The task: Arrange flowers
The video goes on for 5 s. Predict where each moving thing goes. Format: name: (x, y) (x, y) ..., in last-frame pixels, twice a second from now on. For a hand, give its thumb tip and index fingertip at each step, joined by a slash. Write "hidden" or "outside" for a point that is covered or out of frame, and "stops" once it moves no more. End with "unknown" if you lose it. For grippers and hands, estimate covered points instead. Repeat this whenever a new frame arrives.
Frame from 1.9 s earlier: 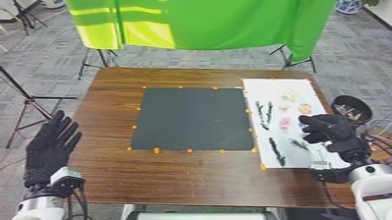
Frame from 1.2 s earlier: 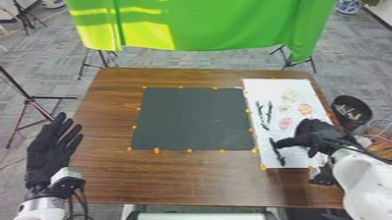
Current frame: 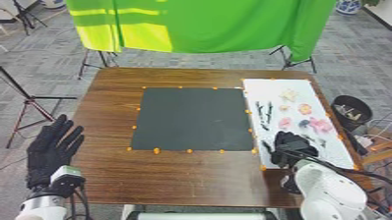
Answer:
single green leafy sprig: (271, 153) (272, 154) (255, 145) (228, 129) (193, 124) (160, 127) (157, 132) (154, 136) stops
left hand: (47, 128)/(64, 115) (46, 129)/(64, 117) (46, 129)/(64, 117) (47, 130)/(66, 120) (53, 128)/(71, 118) (59, 123)/(77, 113) (58, 120)/(75, 111) (57, 117)/(73, 109) (56, 117)/(73, 108) (51, 118)/(70, 109) (56, 118)/(75, 110)
right hand: (271, 158)/(276, 145) (271, 161)/(277, 150) (253, 154)/(260, 144) (223, 137)/(230, 129) (187, 129)/(194, 121) (155, 128)/(161, 120) (152, 131)/(157, 123) (149, 134)/(153, 126) (144, 133)/(153, 121) (132, 130)/(153, 111) (130, 137)/(150, 110)

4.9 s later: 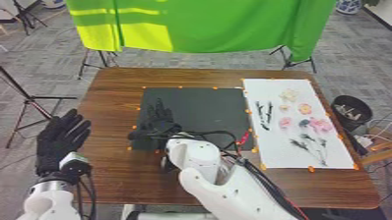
branched green stem with buds: (310, 147) (310, 147) (310, 147) (310, 147) (310, 147) (310, 147) (310, 147) (311, 147) (313, 143) (307, 128) (274, 111)
left hand: (55, 119)/(74, 110) (61, 117)/(80, 109) (60, 116)/(78, 108) (59, 117)/(77, 109) (51, 122)/(69, 112) (44, 124)/(63, 113) (39, 125)/(59, 113) (39, 126)/(59, 115) (40, 127)/(60, 116) (41, 128)/(61, 117) (45, 129)/(65, 118)
right hand: (129, 136)/(150, 106) (135, 139)/(148, 124) (135, 138)/(149, 122) (129, 136)/(146, 118) (178, 103)/(193, 84) (245, 107)/(263, 90) (306, 133)/(330, 118) (305, 146)/(323, 132) (311, 144)/(321, 137) (308, 127)/(318, 123) (276, 112)/(285, 107)

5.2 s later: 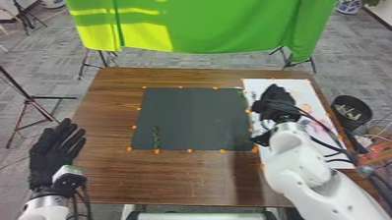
branched green stem with buds: (252, 106) (203, 108) (189, 130) (188, 131) stops
left hand: (48, 130)/(68, 119) (55, 130)/(74, 120) (67, 126)/(85, 117) (66, 127)/(83, 118) (64, 128)/(81, 118) (63, 129)/(80, 121) (65, 130)/(83, 122) (65, 131)/(84, 122) (65, 130)/(83, 121) (68, 128)/(87, 119) (69, 129)/(88, 120)
right hand: (252, 109)/(259, 103) (200, 111)/(206, 101) (186, 126)/(194, 116) (186, 122)/(195, 110) (187, 118)/(196, 105) (201, 133)/(206, 122) (193, 146)/(196, 135) (203, 146)/(208, 134) (236, 121)/(253, 109) (248, 115)/(258, 105) (253, 119)/(259, 110)

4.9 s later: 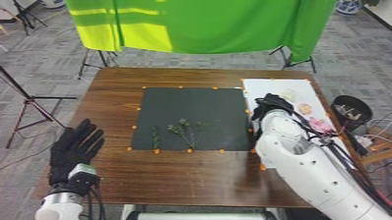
forked dark green sprig: hidden hidden (254, 122) (233, 123) (213, 133) stops
left hand: (68, 129)/(88, 120) (70, 130)/(89, 121) (72, 131)/(90, 123) (74, 132)/(92, 124) (79, 131)/(96, 123) (79, 131)/(97, 123) (79, 131)/(97, 123) (79, 131)/(96, 124) (78, 132)/(95, 125) stops
right hand: (252, 118)/(258, 109) (255, 122)/(259, 113) (252, 122)/(255, 112) (234, 120)/(238, 111) (213, 132)/(217, 123) (215, 133)/(219, 125) (217, 131)/(222, 123) (215, 126)/(229, 116) (215, 129)/(232, 117) (217, 139)/(229, 128) (222, 144)/(230, 135)

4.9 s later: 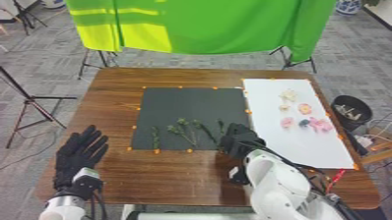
small pale pink flower: (287, 123) hidden (287, 123) hidden hidden (208, 109) (159, 110) hidden hidden hidden hidden
left hand: (75, 134)/(93, 126) (74, 134)/(92, 126) (73, 134)/(91, 126) (75, 131)/(93, 123) (75, 131)/(93, 123) (74, 132)/(92, 124) (77, 129)/(94, 121) (79, 124)/(95, 116) (76, 122)/(92, 115) (73, 121)/(89, 113) (69, 123)/(86, 114)
right hand: (219, 147)/(226, 138) (237, 123)/(252, 115) (277, 122)/(288, 106) (278, 130)/(285, 118) (262, 126)/(268, 116) (206, 112)/(210, 103) (150, 119)/(151, 107) (134, 130)/(134, 115) (136, 132)/(135, 119) (137, 133)/(137, 122) (138, 132)/(138, 120)

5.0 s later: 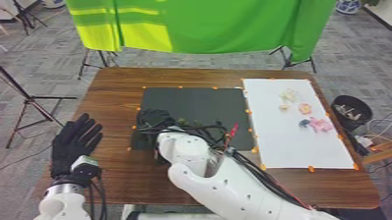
left hand: (69, 123)/(86, 114) (68, 125)/(85, 116) (67, 124)/(84, 115) (66, 124)/(84, 114) (67, 125)/(85, 115) (67, 126)/(85, 117) (66, 128)/(85, 118) (66, 129)/(85, 119) (72, 125)/(90, 115) (76, 121)/(94, 112) (75, 119)/(93, 110)
right hand: (138, 132)/(138, 120) (145, 130)/(144, 115) (214, 107)/(220, 90) (269, 112)/(274, 98) (294, 125)/(297, 114) (285, 122)/(287, 112) (261, 114)/(264, 105) (237, 107)/(241, 98) (190, 108)/(192, 98) (162, 114)/(161, 102) (156, 121)/(156, 105)

